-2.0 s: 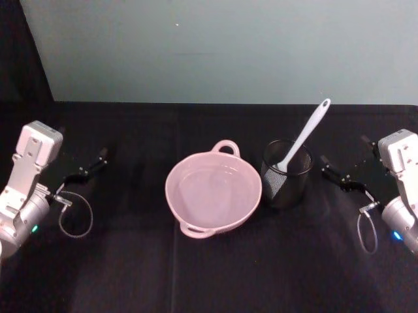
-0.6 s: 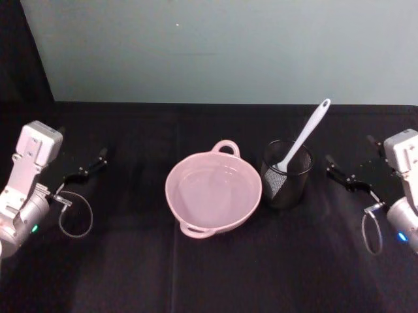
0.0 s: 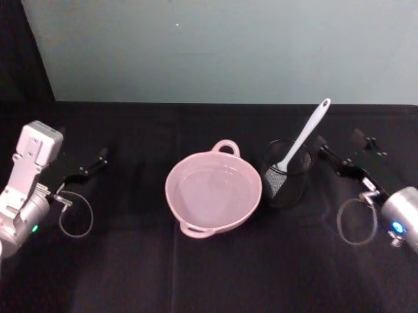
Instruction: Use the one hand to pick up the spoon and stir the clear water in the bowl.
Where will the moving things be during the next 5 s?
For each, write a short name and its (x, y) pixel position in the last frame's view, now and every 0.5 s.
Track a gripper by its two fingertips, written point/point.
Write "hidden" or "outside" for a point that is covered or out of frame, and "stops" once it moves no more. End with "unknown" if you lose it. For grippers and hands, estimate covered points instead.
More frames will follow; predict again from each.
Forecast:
white spatula spoon: (295, 149) (295, 149) (295, 149) (294, 149) (293, 143) (290, 131) (292, 126) (294, 121) (281, 115) (241, 131) (218, 152)
robot's right gripper: (316, 141)/(352, 134) (301, 118)/(328, 122) (303, 112)/(321, 118) (311, 111)/(318, 113) (313, 103)/(317, 103) (291, 87)/(295, 85) (288, 85)/(293, 83) (289, 85)/(293, 83) (293, 43)/(297, 40) (233, 77)/(237, 74) (210, 119)/(214, 115)

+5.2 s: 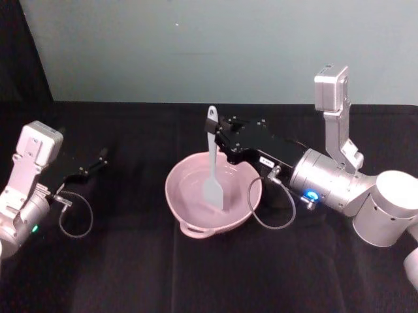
white spatula spoon: (213, 162) (212, 157) (218, 147) (210, 149) (202, 151) (210, 147) (219, 151) (208, 157) (207, 151) (214, 142) (208, 144)
robot's right gripper: (207, 124)/(211, 121) (198, 119)/(202, 116) (214, 110)/(218, 107) (220, 120)/(224, 118) (195, 121)/(199, 118) (203, 108)/(206, 105) (220, 117)/(224, 114) (202, 124)/(206, 121) (194, 111)/(198, 109) (219, 107)/(223, 105) (217, 123)/(221, 121)

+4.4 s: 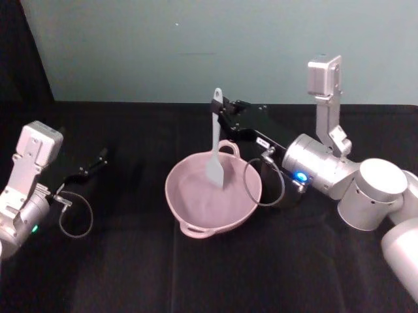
white spatula spoon: (216, 142) (209, 144) (203, 145) (203, 146) (220, 144) (219, 152) (198, 152) (198, 154) (203, 157) (207, 159) (193, 154)
robot's right gripper: (214, 105)/(218, 103) (221, 119)/(225, 117) (196, 124)/(199, 121) (199, 107)/(203, 104) (220, 106)/(224, 104) (218, 117)/(222, 114) (190, 118)/(194, 115) (200, 104)/(204, 101) (225, 109)/(229, 106) (210, 122)/(214, 119) (189, 117)/(193, 114)

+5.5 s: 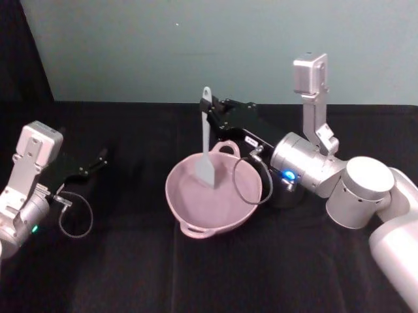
white spatula spoon: (206, 142) (229, 146) (211, 160) (198, 153) (209, 145) (214, 155) (215, 144) (241, 102) (265, 96) (281, 107) (290, 128)
robot's right gripper: (203, 104)/(207, 102) (227, 110)/(231, 107) (206, 127)/(210, 124) (189, 117)/(193, 114) (210, 108)/(214, 105) (210, 119)/(214, 116) (214, 103)/(218, 100) (248, 58)/(253, 55) (267, 50)/(272, 47) (308, 61)/(313, 59) (313, 87)/(318, 87)

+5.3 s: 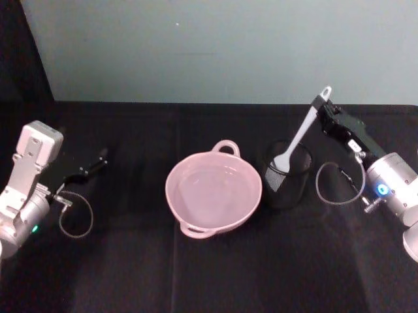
white spatula spoon: (296, 141) (299, 148) (299, 153) stops
robot's right gripper: (316, 102)/(320, 102) (321, 111)/(324, 112) (321, 116)/(325, 118) (316, 124)/(331, 129) (326, 147)/(353, 150) (347, 149)/(385, 143) (332, 155)/(369, 137) stops

